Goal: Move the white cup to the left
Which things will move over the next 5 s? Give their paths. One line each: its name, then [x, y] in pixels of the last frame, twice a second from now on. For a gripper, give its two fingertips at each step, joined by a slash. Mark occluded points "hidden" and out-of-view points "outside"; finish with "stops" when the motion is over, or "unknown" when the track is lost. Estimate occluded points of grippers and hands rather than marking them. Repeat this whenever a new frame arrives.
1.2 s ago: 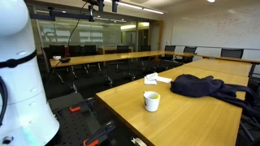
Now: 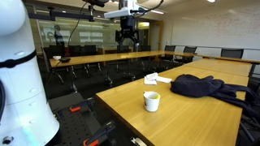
white cup: [152, 101] [152, 101] [152, 101] [152, 101] [151, 101] [150, 99] [143, 91] [140, 85] [141, 85] [141, 87] [141, 88]
gripper: [135, 51]/[122, 50] [144, 72]/[131, 70] [149, 87]/[136, 85] [151, 96]/[140, 94] [145, 99]/[142, 99] [146, 99]/[145, 99] [138, 87]/[136, 87] [134, 80]/[133, 80] [136, 83]/[135, 83] [137, 84]/[134, 84] [141, 78]/[132, 77]

